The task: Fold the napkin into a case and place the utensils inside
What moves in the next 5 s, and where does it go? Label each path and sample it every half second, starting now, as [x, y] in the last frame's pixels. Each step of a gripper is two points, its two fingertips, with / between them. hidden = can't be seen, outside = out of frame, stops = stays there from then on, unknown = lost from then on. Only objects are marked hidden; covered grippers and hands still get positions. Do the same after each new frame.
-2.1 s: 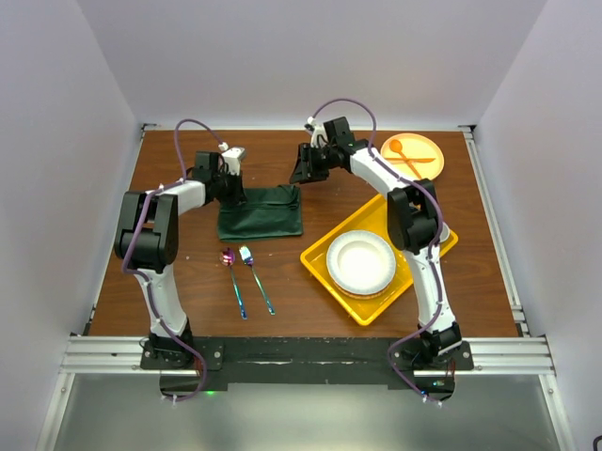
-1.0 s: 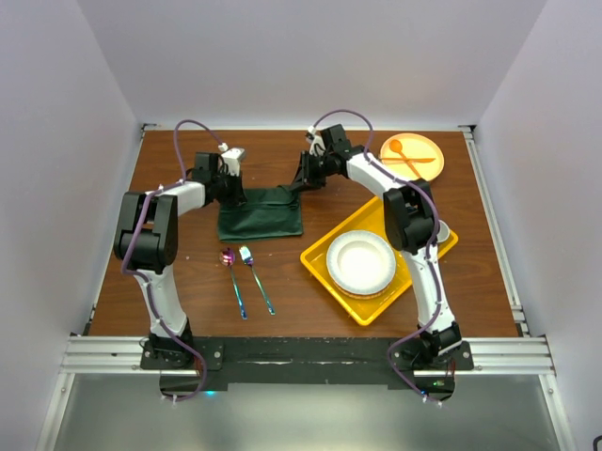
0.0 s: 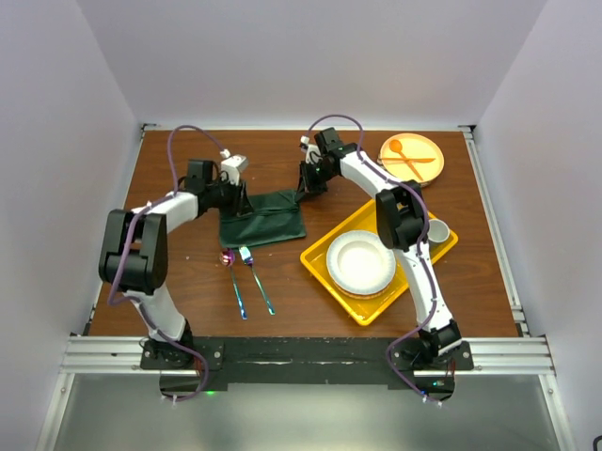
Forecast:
robot's left gripper: [249, 208]/[254, 210] [289, 228]/[289, 228] [287, 223]/[287, 223] [287, 223]/[287, 223] [287, 224]/[287, 224] [255, 183]/[260, 186] [271, 174]/[280, 170] [285, 183]/[288, 180] [286, 193]/[286, 192] stops
robot's right gripper: [297, 202]/[297, 202] [296, 201]/[296, 201] [296, 204]/[296, 204] [294, 197]/[294, 197] [299, 206]/[299, 206] [300, 202]/[300, 202] [298, 201]/[298, 201] [298, 201]/[298, 201] [299, 201]/[299, 201] [293, 173]/[298, 173] [295, 196]/[295, 196]

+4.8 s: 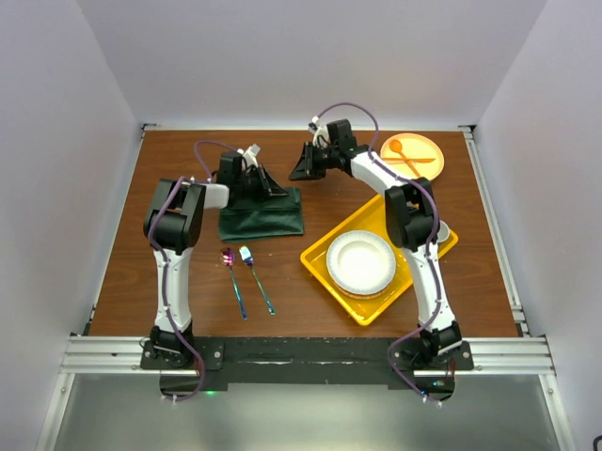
robot's left gripper: [286, 194]/[286, 194] [285, 194]/[287, 192] [252, 197]/[255, 192] [238, 186]/[241, 186] [257, 193]/[259, 194] [255, 200]/[260, 210] [277, 223]/[278, 232] [278, 227]/[278, 227] [278, 205]/[279, 207] [280, 225]/[281, 236] [280, 227]/[280, 227]
robot's right gripper: [290, 179]/[291, 179] [296, 197]/[296, 197] [297, 198]/[297, 198] [296, 198]/[296, 198] [296, 195]/[296, 195] stops

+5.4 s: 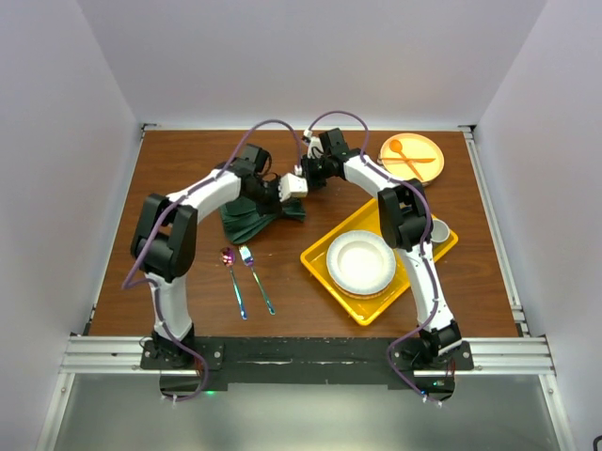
robot's left gripper: [281, 213]/[281, 213] [276, 206]/[276, 206] [273, 203]/[273, 203] [272, 195]/[272, 195] [264, 207]/[264, 207] [262, 200]/[262, 200] [262, 203]/[262, 203] stops
robot's right gripper: [295, 193]/[295, 193] [295, 192]/[295, 192] [295, 192]/[295, 192] [294, 193]/[294, 193] [288, 198]/[288, 198] [283, 200]/[284, 200] [285, 202]/[287, 200] [290, 193]/[299, 189] [276, 192]/[282, 188] [278, 200]/[281, 198] [282, 204]/[282, 204]

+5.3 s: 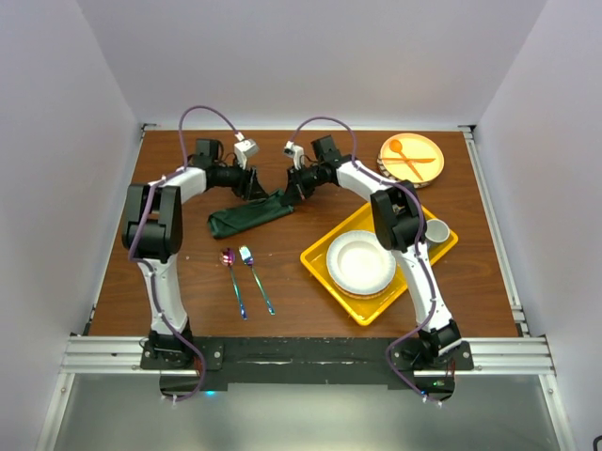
dark green napkin: [250, 215] [250, 216] [249, 218] [248, 220] [247, 222] [248, 221] [252, 228] [243, 212] [236, 224] [234, 219] [237, 225]
iridescent spoon: [234, 282] [234, 282] [235, 284] [236, 287] [237, 290] [238, 291] [244, 298] stops
robot's left gripper: [262, 188]/[269, 196] [272, 194]/[277, 200] [274, 200]/[274, 200] [271, 208]/[271, 208] [268, 201]/[268, 201] [269, 202]/[269, 202] [266, 205]/[266, 205] [266, 193]/[266, 193] [264, 210]/[264, 210] [261, 203]/[261, 203] [267, 217]/[267, 217]
robot's right gripper: [282, 204]/[282, 204] [281, 204]/[281, 204] [278, 204]/[282, 203] [275, 208]/[279, 206] [276, 207]/[281, 205] [276, 204]/[282, 203] [274, 206]/[281, 205] [283, 203]/[292, 203] [291, 199]/[298, 200] [282, 196]/[286, 197] [270, 195]/[274, 197]

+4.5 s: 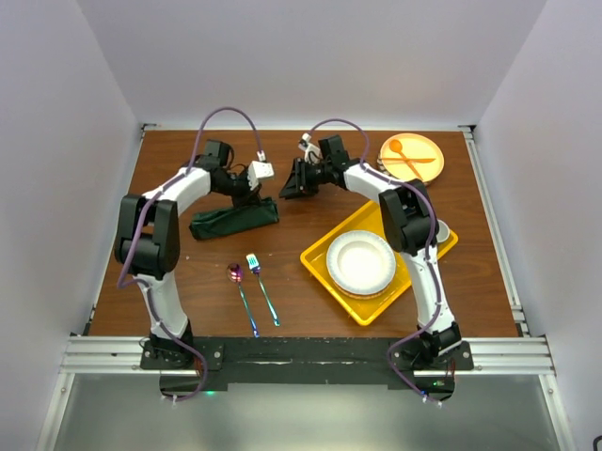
robot's left gripper: [262, 203]/[262, 203] [267, 218]/[267, 218] [262, 220]/[262, 220] [267, 212]/[267, 212] [269, 211]/[269, 212] [270, 203]/[271, 210] [270, 200]/[270, 207] [270, 203]/[270, 208] [269, 206]/[269, 206] [269, 215]/[269, 215] [266, 224]/[266, 224]
robot's right gripper: [280, 196]/[285, 197] [269, 196]/[273, 197] [265, 204]/[269, 205] [270, 206]/[274, 208] [288, 196]/[293, 198] [285, 198]/[290, 200] [285, 197]/[290, 199] [284, 198]/[288, 200] [283, 198]/[287, 200] [277, 205]/[277, 205] [275, 213]/[276, 213]

